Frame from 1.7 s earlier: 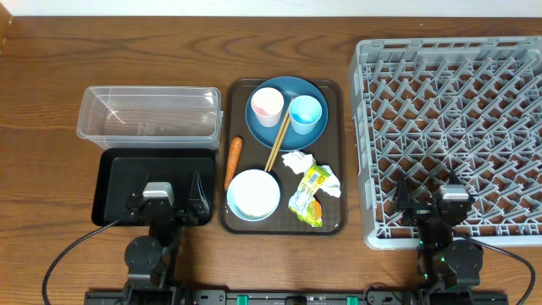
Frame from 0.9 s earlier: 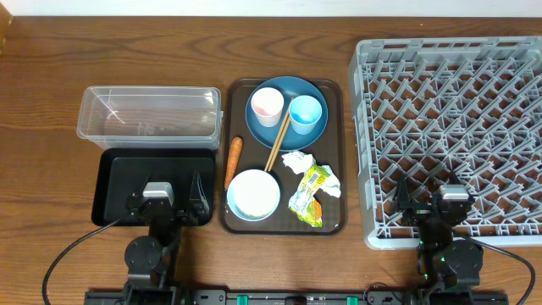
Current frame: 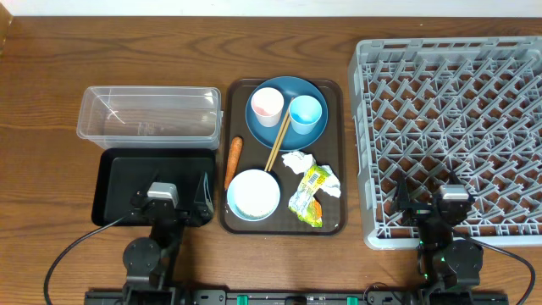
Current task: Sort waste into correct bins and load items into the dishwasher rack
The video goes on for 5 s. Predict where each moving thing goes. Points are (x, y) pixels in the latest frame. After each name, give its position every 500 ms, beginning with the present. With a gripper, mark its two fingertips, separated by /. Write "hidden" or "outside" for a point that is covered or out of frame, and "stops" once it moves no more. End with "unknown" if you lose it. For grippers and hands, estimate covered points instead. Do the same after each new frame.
yellow-green snack wrapper: (309, 196) (309, 196) (309, 196) (309, 196) (309, 196) (309, 196) (309, 196) (309, 196) (309, 196) (309, 194) (309, 183)
left gripper: (156, 173)/(206, 173) (165, 161)/(214, 175) (218, 126)/(255, 164) (246, 156)/(254, 159) (265, 167)/(285, 180) (284, 177)/(316, 201) (291, 180)/(325, 206) (295, 180)/(328, 207) (301, 185)/(322, 203) (305, 188)/(315, 196) (303, 177)/(312, 184)

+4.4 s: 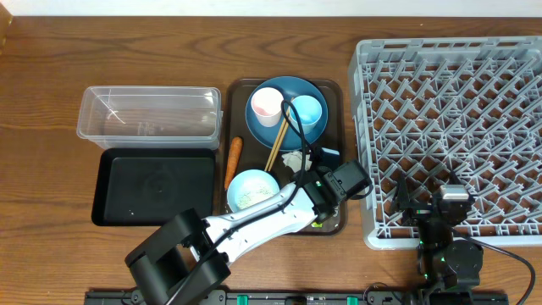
yellow-green snack wrapper: (309, 196) (309, 185) (292, 165) (210, 123) (152, 121) hidden (135, 125) stops
left gripper: (306, 191)/(315, 198) (303, 179)/(312, 186) (284, 159)/(293, 166) (200, 120)/(211, 124) (142, 115)/(156, 115) (165, 100)/(186, 116) (234, 126)/(260, 154) (277, 153)/(308, 181) (285, 149)/(319, 179) stops

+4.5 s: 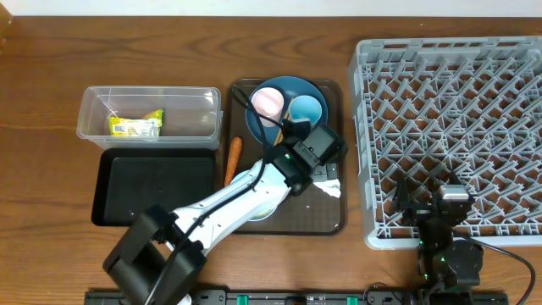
crumpled white napkin: (326, 180) (326, 179) (326, 178) (326, 176) (316, 180) (312, 180) stops
left gripper: (285, 150)/(318, 179) (285, 151)/(318, 179) (285, 152)/(318, 179) (285, 152)/(318, 180) (293, 157)/(307, 169) (296, 159)/(303, 165) (296, 159)/(302, 164) (296, 159)/(302, 164) (276, 151)/(283, 155) (226, 130)/(233, 133) (182, 114)/(191, 116)

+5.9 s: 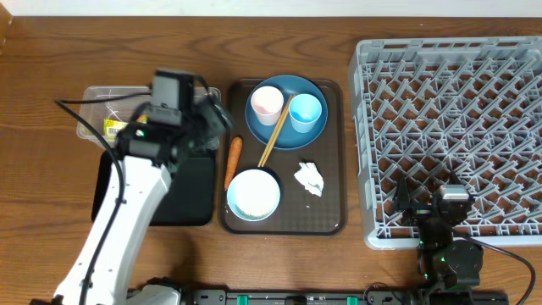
left gripper: (182, 114)/(225, 128) (240, 144)/(278, 166) (292, 169)/(325, 198) (296, 165)/(327, 195) (296, 165)/(326, 195) (297, 166)/(324, 194) (300, 169)/(321, 190) (308, 177)/(314, 183) (306, 169)/(312, 175) (260, 134)/(267, 138) (199, 110)/(207, 113)

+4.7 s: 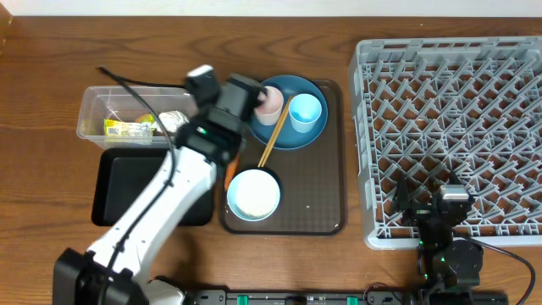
left gripper: (229, 114)/(237, 118) (185, 110)/(198, 112) (167, 115)/(202, 120) (175, 149)/(218, 163) (220, 171)/(258, 192) (244, 178)/(278, 205) (250, 181)/(282, 206) (253, 182)/(284, 207) (256, 184)/(286, 207) (259, 185)/(287, 208) (260, 186)/(287, 208)

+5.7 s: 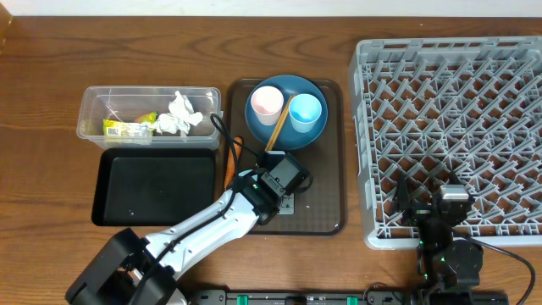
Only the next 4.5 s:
light blue bowl of rice: (253, 195) (253, 195) (253, 195) (253, 194) (252, 194) (243, 192) (219, 184) (189, 174) (154, 171) (140, 172)
left gripper: (262, 188)/(286, 208) (268, 194)/(281, 204) (272, 197)/(278, 202) (272, 196)/(278, 201) (271, 196)/(277, 201) (262, 194)/(268, 199) (238, 183)/(244, 187) (203, 165)/(210, 166) (156, 154)/(159, 150) (135, 158)/(136, 151)

